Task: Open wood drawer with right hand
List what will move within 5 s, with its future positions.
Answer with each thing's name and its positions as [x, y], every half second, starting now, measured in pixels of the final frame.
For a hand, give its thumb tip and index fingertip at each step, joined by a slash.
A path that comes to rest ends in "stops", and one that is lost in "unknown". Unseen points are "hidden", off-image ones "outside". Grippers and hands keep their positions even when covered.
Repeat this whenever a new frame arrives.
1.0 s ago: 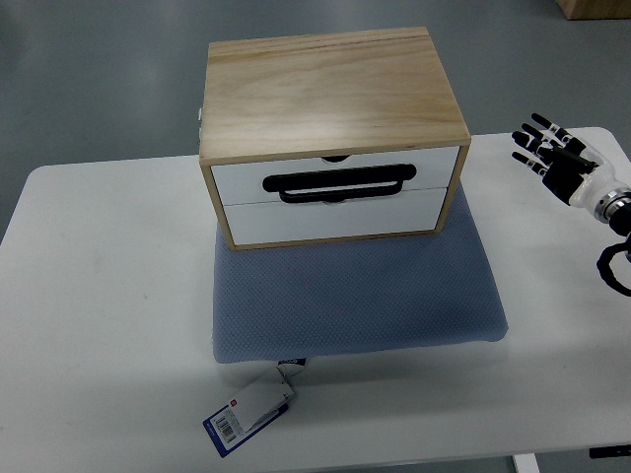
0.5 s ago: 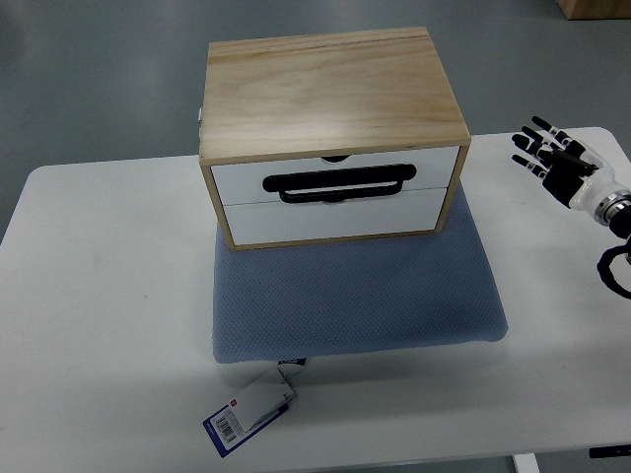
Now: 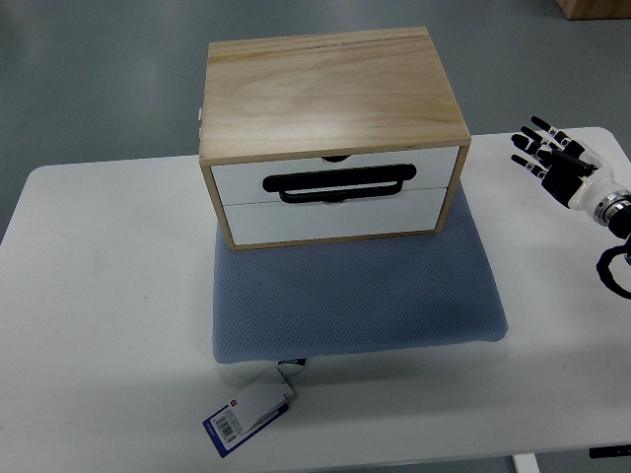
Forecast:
black and white robot hand: [515, 139]/[533, 118] [520, 137]/[538, 117] [527, 130]/[548, 111] [587, 101]/[612, 65] [593, 47]/[598, 16] [532, 39]/[522, 13] [447, 90]/[412, 38] [383, 138]/[316, 68] [348, 175]/[287, 112] [348, 201]/[294, 142] [348, 228]/[300, 172]

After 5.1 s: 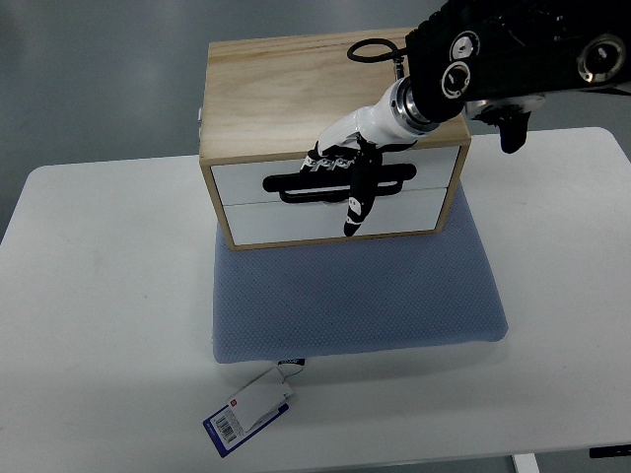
white-fronted wooden drawer with black handle: [337, 176] [337, 176] [337, 177] [338, 178] [340, 192] [342, 199] [343, 205] stops
black and white robot hand: [348, 234]/[302, 178] [354, 237]/[310, 182] [357, 239]/[314, 185] [363, 244]/[319, 191] [379, 265]/[326, 217] [391, 276]/[333, 231] [402, 287]/[340, 245] outside outside outside outside

